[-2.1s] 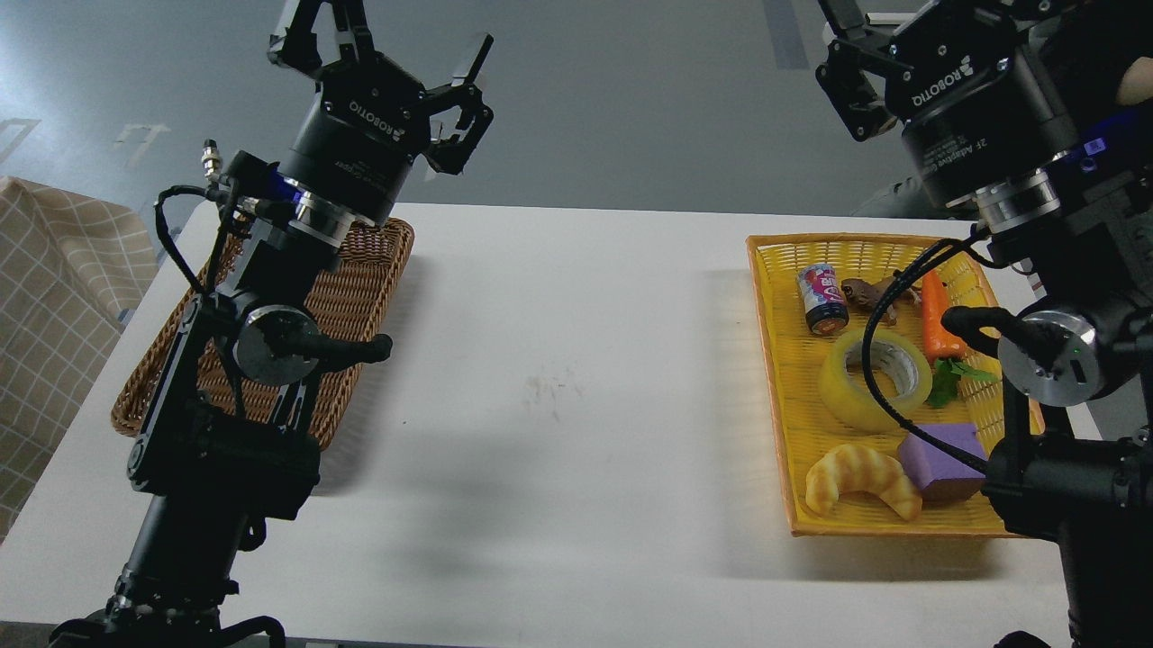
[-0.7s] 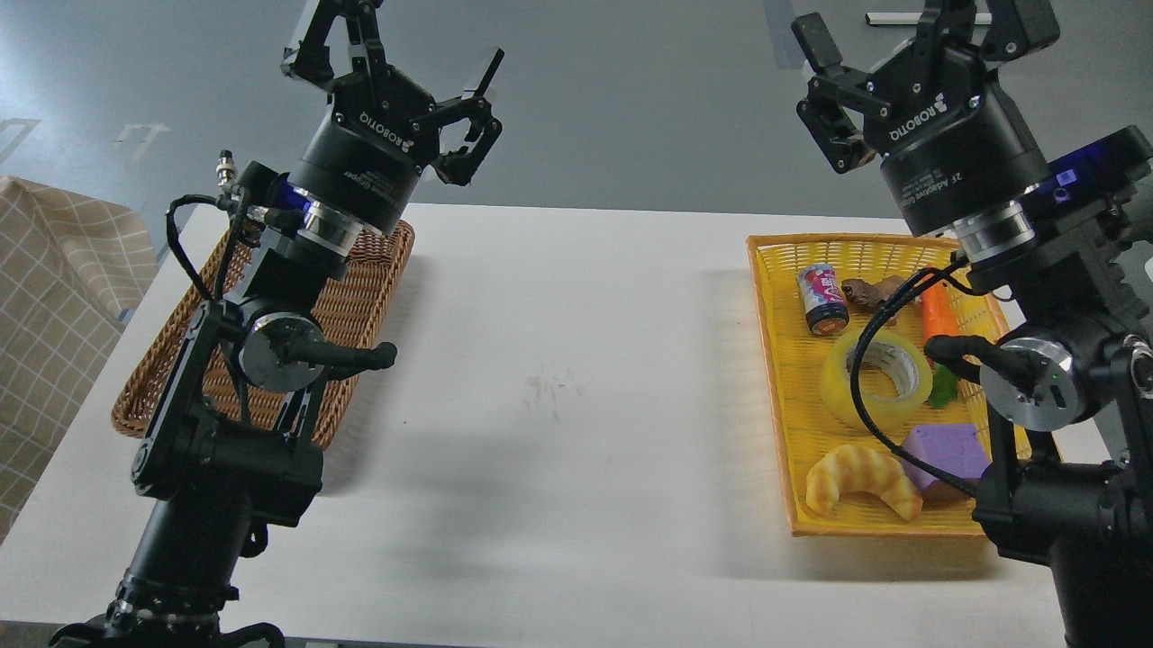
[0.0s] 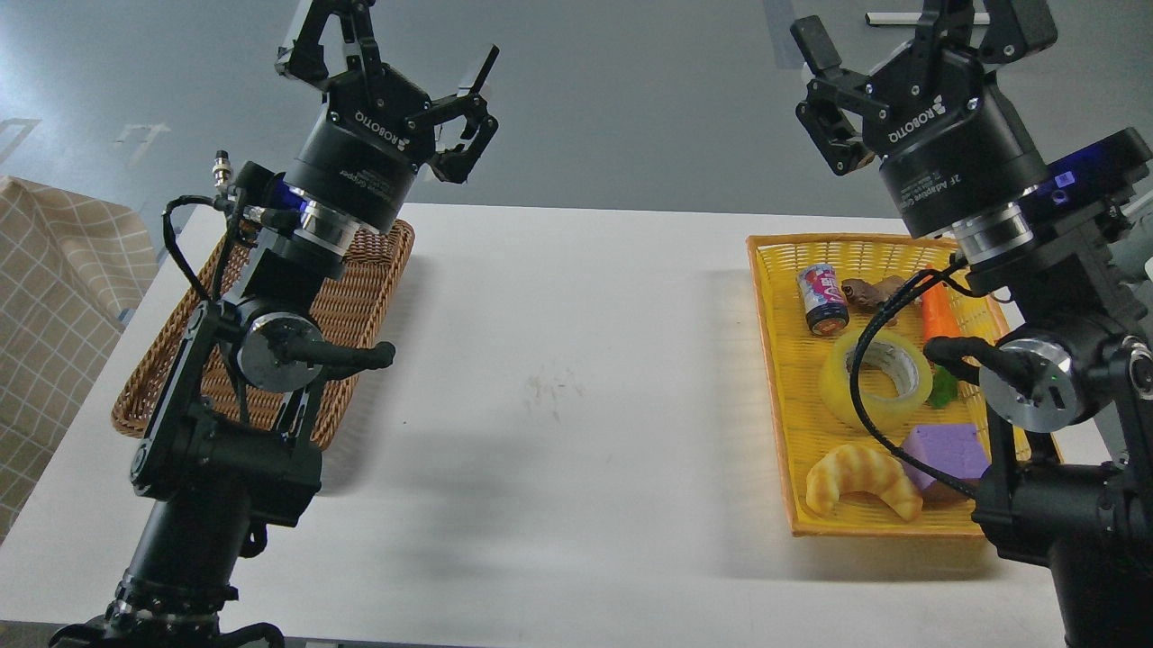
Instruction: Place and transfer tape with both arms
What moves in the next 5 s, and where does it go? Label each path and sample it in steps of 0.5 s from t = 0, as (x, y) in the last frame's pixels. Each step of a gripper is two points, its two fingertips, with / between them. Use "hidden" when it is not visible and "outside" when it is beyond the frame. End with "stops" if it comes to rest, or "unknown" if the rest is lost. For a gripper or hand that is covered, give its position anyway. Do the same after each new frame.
robot's left gripper: outside/(482, 41) outside/(482, 41) outside/(483, 40) outside/(478, 40) outside/(469, 37) outside/(468, 37) outside/(455, 31) outside/(456, 35) outside/(457, 35) outside/(451, 38) outside/(449, 41)
robot's right gripper: outside/(807, 13) outside/(807, 10) outside/(807, 13) outside/(842, 39) (993, 90)/(1007, 149) (1121, 66)/(1126, 126) (1128, 123)/outside (1080, 242)/outside (1082, 267)/outside (984, 319)/(1054, 329) (930, 334)/(984, 341)

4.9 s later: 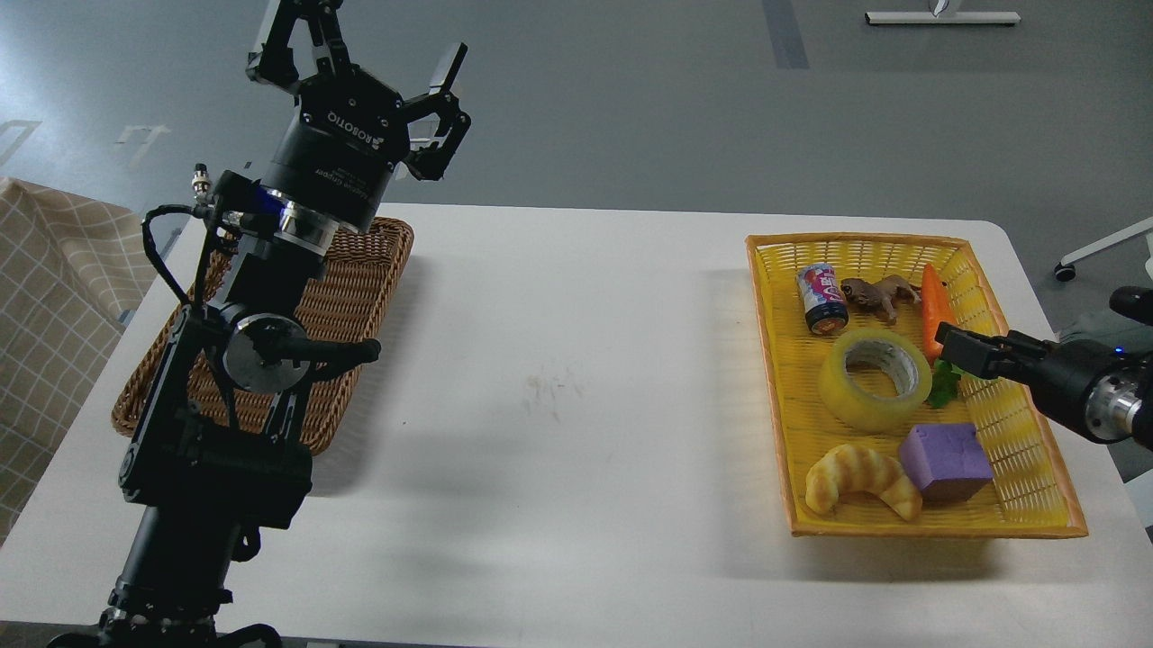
yellow tape roll: (876, 380) (876, 380) (876, 380) (876, 380) (876, 380) (877, 379) (883, 377) (879, 324) (789, 235) (649, 268) (586, 331)
robot's left gripper: outside/(450, 40) outside/(445, 50) outside/(442, 54) outside/(440, 52) outside/(428, 47) outside/(421, 44) outside/(422, 43) outside/(423, 49) outside/(423, 49) outside/(422, 48) outside/(413, 52)
robot's right gripper: (935, 331)/(989, 338) (909, 339)/(960, 348) (903, 353)/(952, 363) (901, 363)/(945, 370) (898, 371)/(935, 376) (904, 371)/(925, 374) (915, 371)/(924, 372) (913, 342)/(922, 344) (837, 202)/(846, 201) (670, 270)/(677, 268) (607, 313)/(615, 311)

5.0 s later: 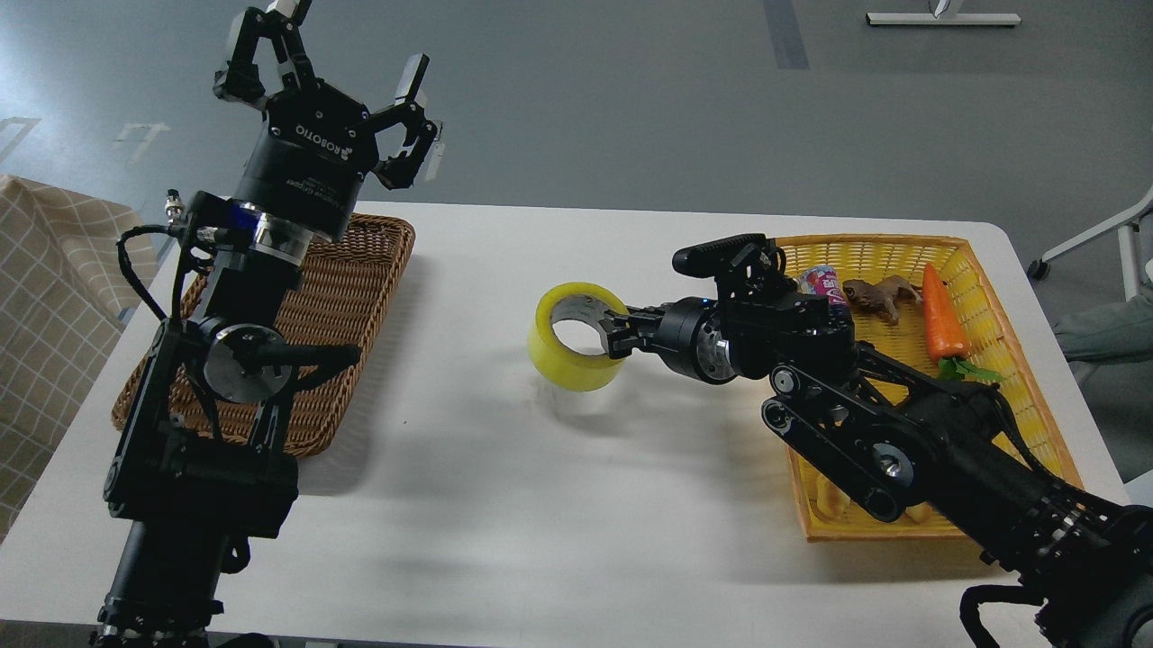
yellow tape roll: (580, 337) (576, 363) (571, 384) stops
robot's left gripper: outside/(412, 52) outside/(404, 58) outside/(388, 57) outside/(376, 54) outside/(364, 55) outside/(329, 57) outside/(357, 49) outside/(389, 55) outside/(420, 75) (410, 30)/(452, 109) (571, 168)/(528, 189)
robot's right gripper: (607, 318)/(614, 317) (598, 347)/(609, 345) (591, 366)/(610, 361) (583, 369)/(628, 359) (608, 244)/(673, 244) (709, 48)/(726, 114) outside outside outside outside outside

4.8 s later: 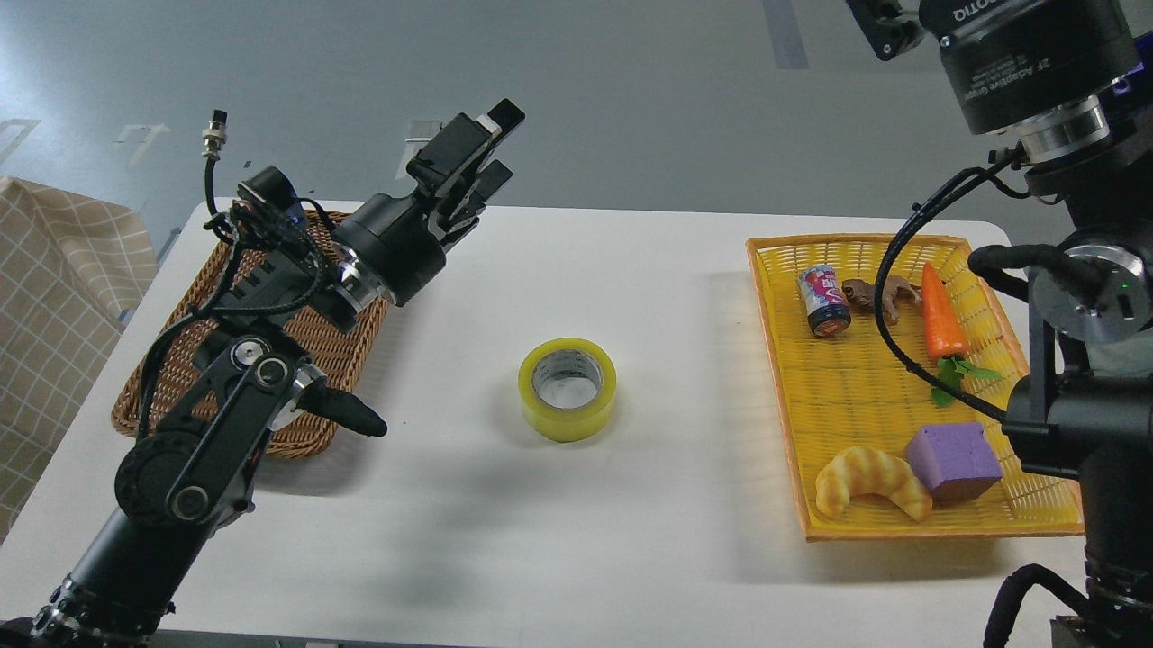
robot's left gripper: (512, 108)/(503, 163) (615, 252)/(554, 233) (572, 294)/(513, 267) (602, 316)/(544, 290) (591, 328)/(535, 299) (598, 355)/(544, 321) (580, 357)/(527, 324) (568, 370)/(516, 338) (571, 369)/(531, 344) (558, 363)/(539, 351) (555, 353)/(552, 351)

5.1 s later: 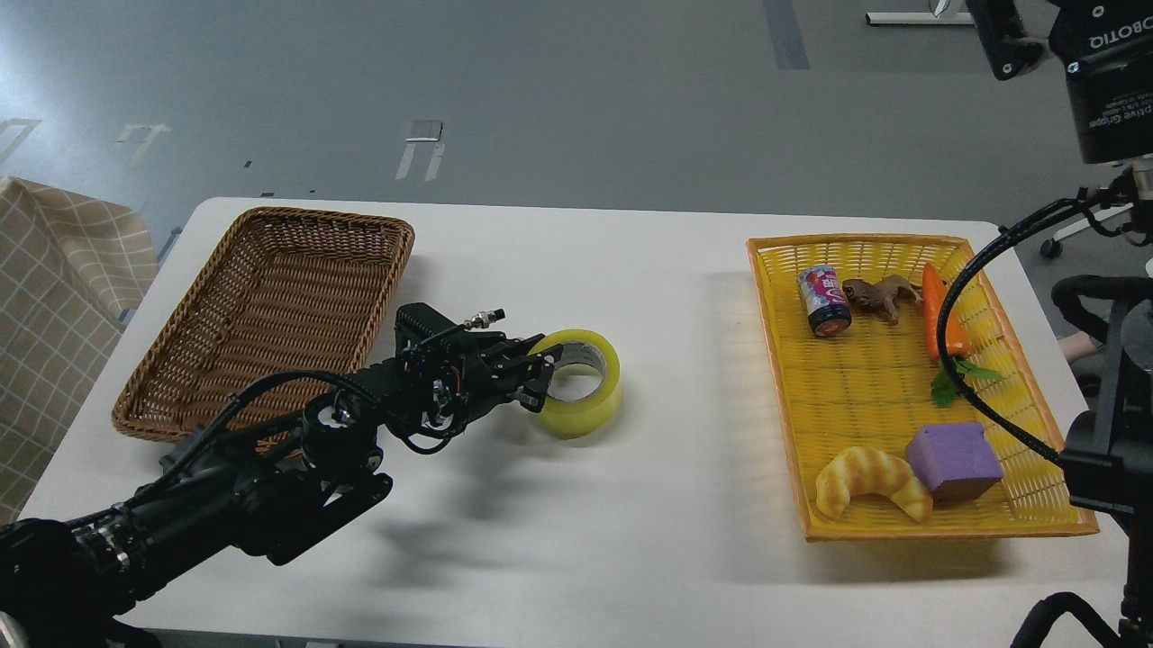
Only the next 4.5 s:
yellow tape roll: (573, 382) (567, 328) (448, 240) (293, 245) (267, 296) (286, 315) stops
robot's left gripper: (555, 347)/(552, 346) (547, 298)/(544, 296) (437, 212)/(434, 210) (268, 205)/(264, 203) (242, 267)/(233, 264) (279, 289)/(225, 266) (278, 236)/(216, 233) outside/(312, 65) outside outside/(461, 7)

